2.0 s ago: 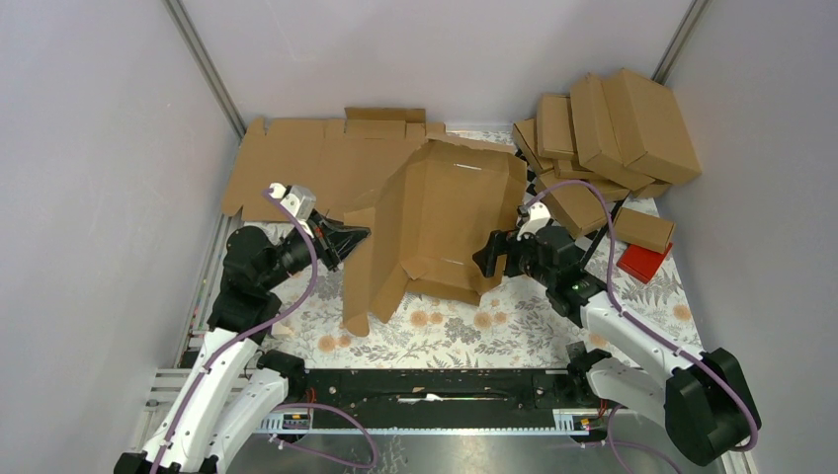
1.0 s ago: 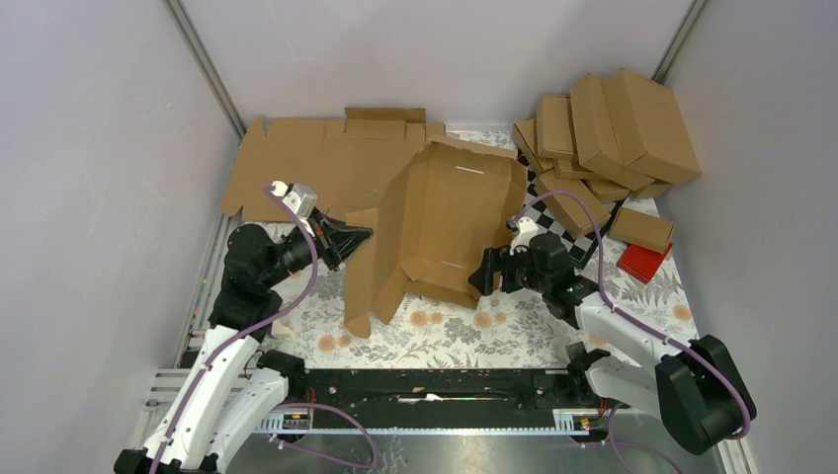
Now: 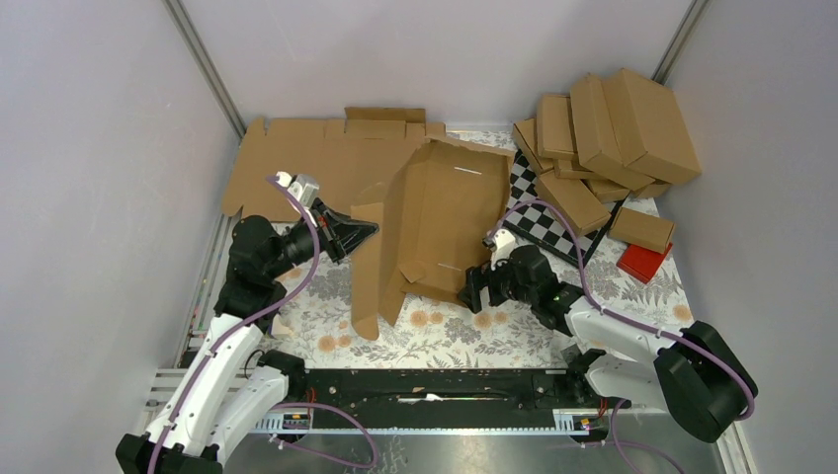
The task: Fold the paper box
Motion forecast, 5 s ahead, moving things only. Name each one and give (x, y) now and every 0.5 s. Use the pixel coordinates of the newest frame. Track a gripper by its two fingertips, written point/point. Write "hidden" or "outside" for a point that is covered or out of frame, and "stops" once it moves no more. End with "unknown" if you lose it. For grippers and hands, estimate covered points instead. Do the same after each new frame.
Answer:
partly folded brown cardboard box: (429, 232) (429, 230) (429, 229) (429, 227) (427, 219) (427, 214) (437, 224) (455, 224) stops
robot's left gripper: (378, 224)/(378, 224) (379, 222)/(379, 223) (380, 221)/(380, 221) (380, 219)/(380, 219) (377, 224)/(377, 224) (368, 237)/(368, 237) (382, 244)/(382, 244) (424, 257)/(424, 257) (422, 254)/(422, 254) (427, 255)/(427, 255) (429, 255)/(429, 255)
robot's right gripper: (458, 295)/(484, 279) (458, 299)/(483, 281) (457, 304)/(481, 284) (459, 287)/(486, 269) (479, 252)/(479, 252) (488, 236)/(488, 236) (499, 241)/(500, 241) (506, 244)/(508, 244) (480, 259)/(512, 248) (465, 285)/(493, 269) (462, 292)/(488, 273)

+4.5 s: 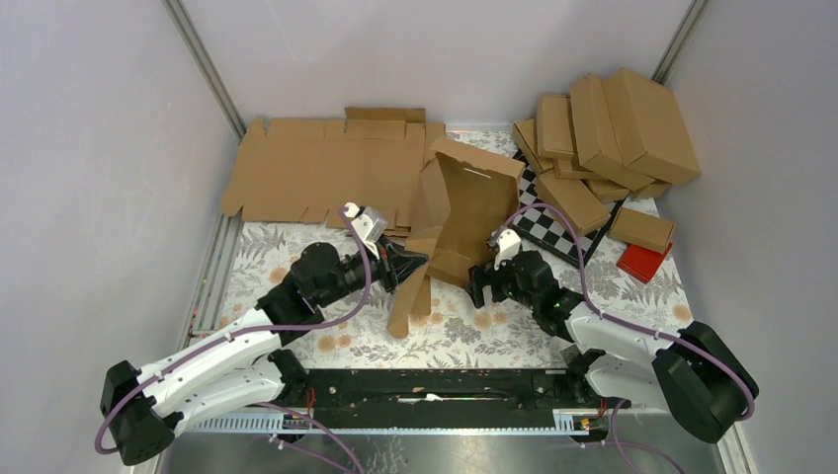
partly folded brown cardboard box: (457, 223) (456, 221) (457, 218) (455, 214) (454, 209) (447, 206) (442, 201) stops
robot's right gripper: (465, 286)/(493, 269) (462, 292)/(488, 273) (471, 270)/(498, 258) (467, 263)/(495, 253) (467, 250)/(498, 243) (462, 238)/(490, 232) (461, 225)/(487, 221) (464, 225)/(486, 221) (480, 245)/(498, 243) (465, 241)/(496, 233) (460, 236)/(491, 227)

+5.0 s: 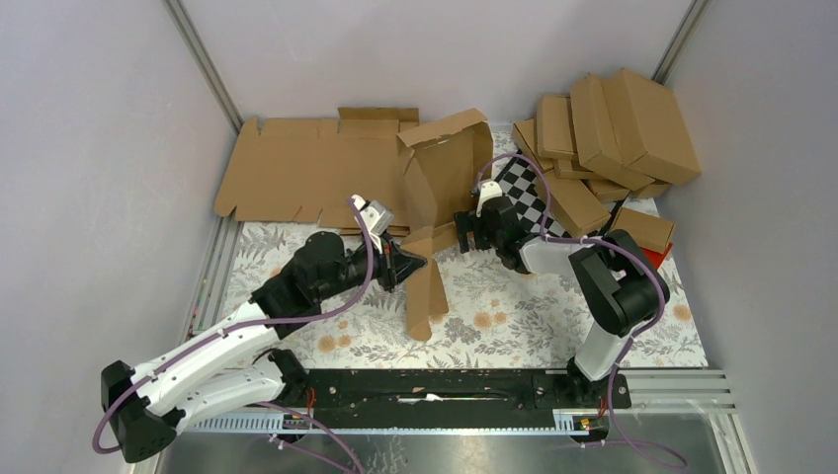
partly folded brown cardboard box: (439, 202) (436, 200) (436, 200) (436, 202) (439, 206) (443, 210) (448, 214) stops
robot's left gripper: (426, 259)/(426, 259) (427, 258)/(427, 258) (427, 258)/(427, 258) (427, 258)/(427, 258) (425, 256)/(426, 257) (399, 249)/(399, 250) stops
robot's right gripper: (460, 236)/(491, 226) (459, 228)/(484, 222) (453, 221)/(453, 221) (446, 228)/(446, 228) (448, 226)/(448, 226) (462, 239)/(462, 239) (458, 245)/(458, 245) (456, 242)/(456, 242) (460, 249)/(465, 249) (475, 247)/(509, 242) (517, 220)/(553, 225)

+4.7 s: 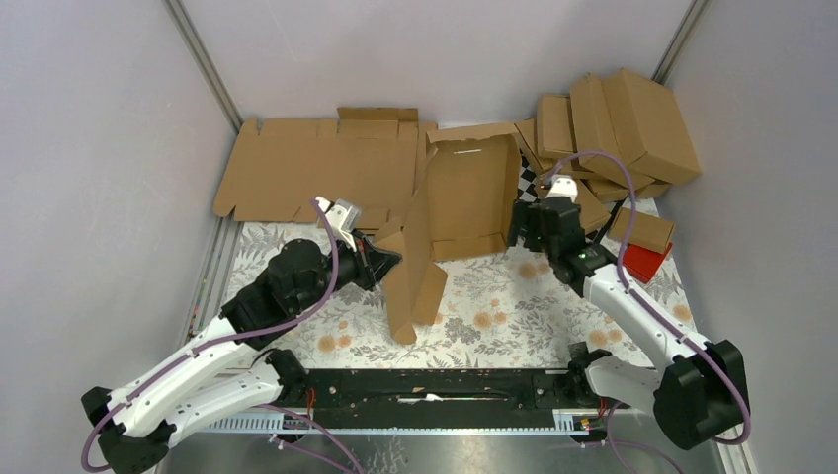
partly folded brown cardboard box: (452, 213) (452, 212) (452, 211) (441, 210) (455, 198) (445, 215) (441, 221) (438, 228) (437, 228) (438, 229) (438, 236)
robot's left gripper: (401, 256)/(401, 256) (400, 254)/(401, 254) (403, 248)/(403, 248) (388, 205)/(388, 205) (382, 196)/(412, 197) (331, 202)/(370, 200) (342, 240)/(376, 232) (348, 285)/(377, 267) (349, 281)/(378, 263) (347, 280)/(376, 264) (346, 272)/(376, 260)
robot's right gripper: (511, 228)/(547, 231) (509, 206)/(543, 209) (511, 201)/(511, 201) (496, 236)/(503, 240) (494, 262)/(521, 283) (501, 265)/(538, 268) (498, 239)/(537, 238) (511, 211)/(545, 222) (518, 227)/(539, 242) (523, 237)/(525, 238) (526, 220)/(527, 220)

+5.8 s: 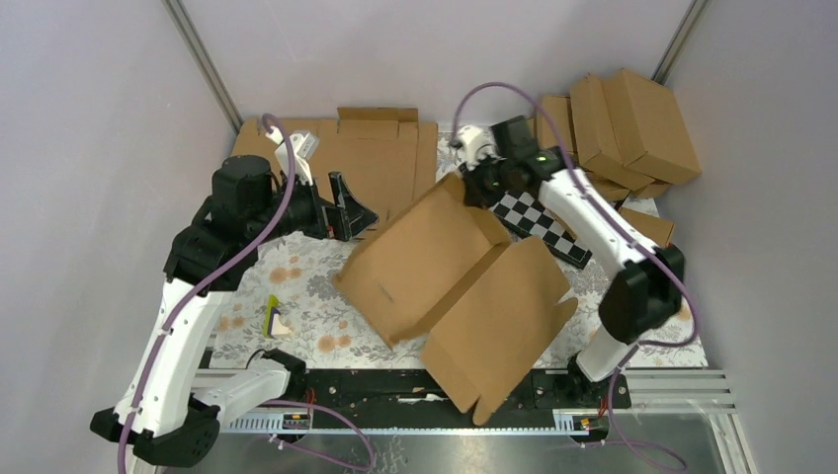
partly folded brown cardboard box: (458, 293) (427, 332) (427, 333) (427, 333) (427, 333) (430, 332) (453, 317) (467, 290) (450, 256) (432, 260) (432, 259)
robot's left gripper: (343, 210)/(377, 215) (340, 212)/(376, 213) (358, 211)/(389, 223) (411, 223)/(421, 252) (409, 236)/(414, 261) (400, 256)/(401, 262) (406, 260)/(406, 260) (389, 266)/(390, 267) (363, 252)/(364, 252) (365, 297)/(366, 296) (367, 301)/(368, 301)
robot's right gripper: (466, 203)/(466, 202) (415, 244)/(427, 215) (444, 245)/(471, 220) (473, 254)/(505, 238) (496, 252)/(530, 236) (497, 254)/(531, 239) (497, 255)/(532, 239) (492, 258)/(527, 246) (505, 253)/(541, 246) (501, 275)/(537, 278) (492, 279)/(531, 282)

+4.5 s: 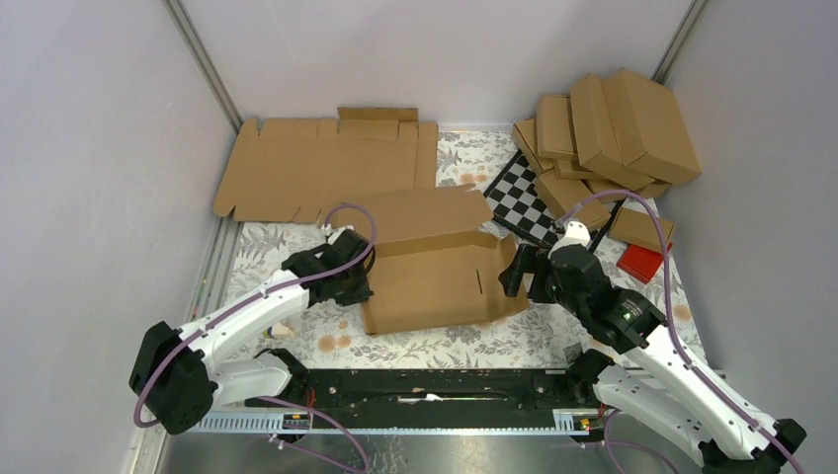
robot's right gripper: (501, 275)/(537, 279) (493, 278)/(532, 281) (511, 277)/(542, 284) (512, 293)/(518, 295) (502, 299)/(502, 299) (478, 295)/(484, 296) (461, 296)/(477, 298) (457, 299)/(473, 301) (460, 304)/(472, 303) (469, 302)/(480, 300) (463, 285)/(479, 282)

